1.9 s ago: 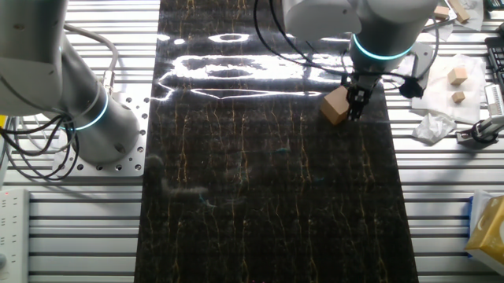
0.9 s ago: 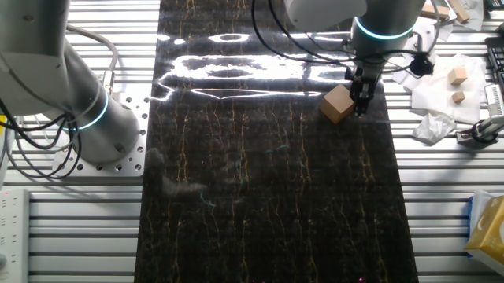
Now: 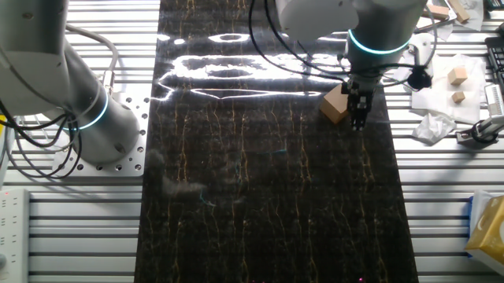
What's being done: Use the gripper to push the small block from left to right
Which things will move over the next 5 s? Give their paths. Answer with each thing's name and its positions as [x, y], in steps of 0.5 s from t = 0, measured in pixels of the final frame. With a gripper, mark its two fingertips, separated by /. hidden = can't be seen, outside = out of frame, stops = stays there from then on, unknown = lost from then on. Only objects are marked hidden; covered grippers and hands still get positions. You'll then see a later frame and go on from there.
gripper: [355, 91]/[355, 126] [355, 91]/[352, 128] [355, 88]/[350, 124] [354, 86]/[348, 122] [354, 81]/[348, 117] [356, 76]/[349, 111] [356, 75]/[349, 110] [355, 76]/[351, 111] [354, 77]/[351, 112] [351, 81]/[349, 116] [350, 82]/[347, 117]

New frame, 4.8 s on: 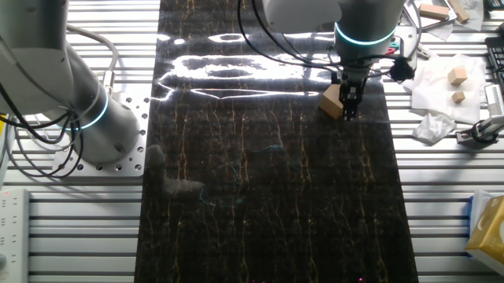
gripper: [350, 82]/[347, 117] [351, 81]/[347, 116] [350, 80]/[346, 115] [350, 78]/[344, 113] [350, 76]/[344, 111] [351, 71]/[343, 106] [352, 68]/[344, 103] [350, 68]/[346, 102] [346, 75]/[344, 108] [344, 78]/[341, 111] [343, 73]/[337, 107]

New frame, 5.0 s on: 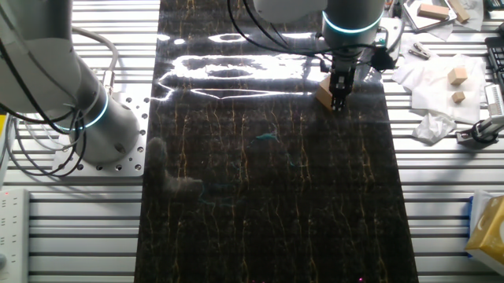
wooden block: [332, 91] [331, 87] [331, 85] [331, 82] [331, 78] [331, 75] [331, 71] stops
gripper: [343, 73]/[337, 107] [343, 69]/[336, 103] [344, 67]/[336, 100] [343, 65]/[336, 98] [340, 62]/[333, 95] [340, 56]/[333, 89] [342, 52]/[335, 84] stops

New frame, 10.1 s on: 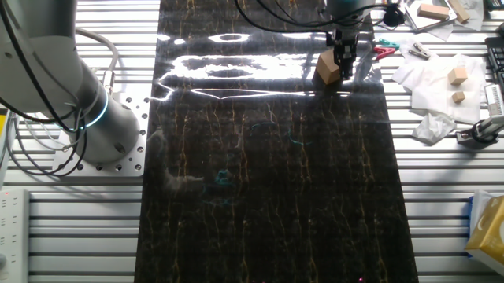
wooden block: [331, 67] [331, 67] [330, 63] [328, 59] [327, 55] [325, 52] [324, 49] [322, 46] [320, 43] stops
gripper: [339, 47]/[343, 79] [340, 45]/[343, 78] [341, 40]/[342, 72] [342, 36]/[341, 69] [342, 33]/[341, 66] [343, 30]/[340, 62] [343, 24]/[339, 57] [343, 21]/[338, 53] [343, 18]/[337, 50] [343, 15]/[336, 46] [344, 11]/[337, 42]

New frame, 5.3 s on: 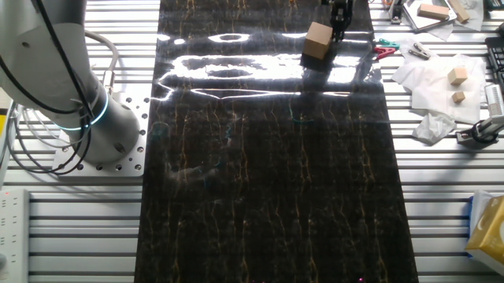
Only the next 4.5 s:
gripper: [344, 11]/[338, 42] [344, 13]/[341, 45] [343, 19]/[341, 51] [338, 24]/[336, 57] [339, 22]/[334, 56] [339, 20]/[332, 53] [339, 18]/[332, 51] [338, 17]/[332, 50] [338, 15]/[330, 48] [338, 13]/[330, 46]

